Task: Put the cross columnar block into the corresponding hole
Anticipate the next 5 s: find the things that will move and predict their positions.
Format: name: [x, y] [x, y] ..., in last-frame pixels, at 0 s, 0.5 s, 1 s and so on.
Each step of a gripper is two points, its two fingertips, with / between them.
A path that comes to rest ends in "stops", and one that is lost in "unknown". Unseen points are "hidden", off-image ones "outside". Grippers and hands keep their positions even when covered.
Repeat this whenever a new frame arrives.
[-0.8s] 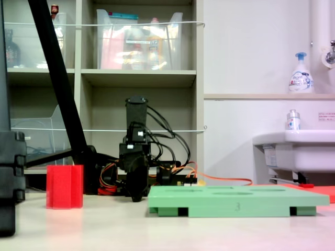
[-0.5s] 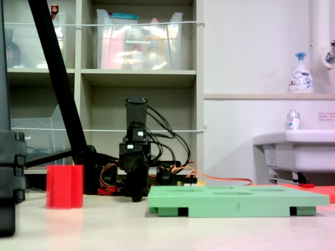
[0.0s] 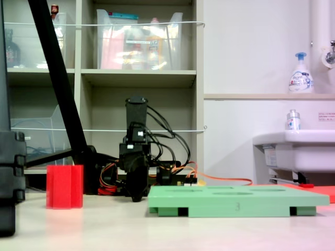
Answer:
red cross-shaped block: [64, 187] [64, 187] [64, 187] [64, 187] [64, 187] [65, 186] [69, 180] [100, 158] [167, 154] [184, 162] [187, 171]
black robot gripper: [136, 199]/[137, 200] [106, 181]/[135, 199] [94, 133]/[130, 142] [60, 143]/[102, 154] [42, 158]/[93, 169] [30, 171]/[87, 180] [47, 168]/[92, 176] [84, 144]/[126, 155] [150, 142]/[191, 147] [166, 151]/[207, 154] [170, 160]/[211, 165]

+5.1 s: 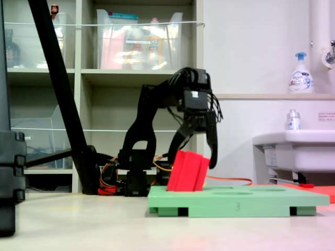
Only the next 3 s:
red cross-shaped block: [187, 174] [188, 176] [185, 184] [184, 187] stops
black robot gripper: [171, 163]/[211, 167] [171, 165]/[211, 171] [158, 134]/[212, 149] [141, 51]/[186, 70] [121, 61]/[124, 68] [130, 195]/[131, 197] [130, 200]/[131, 201]

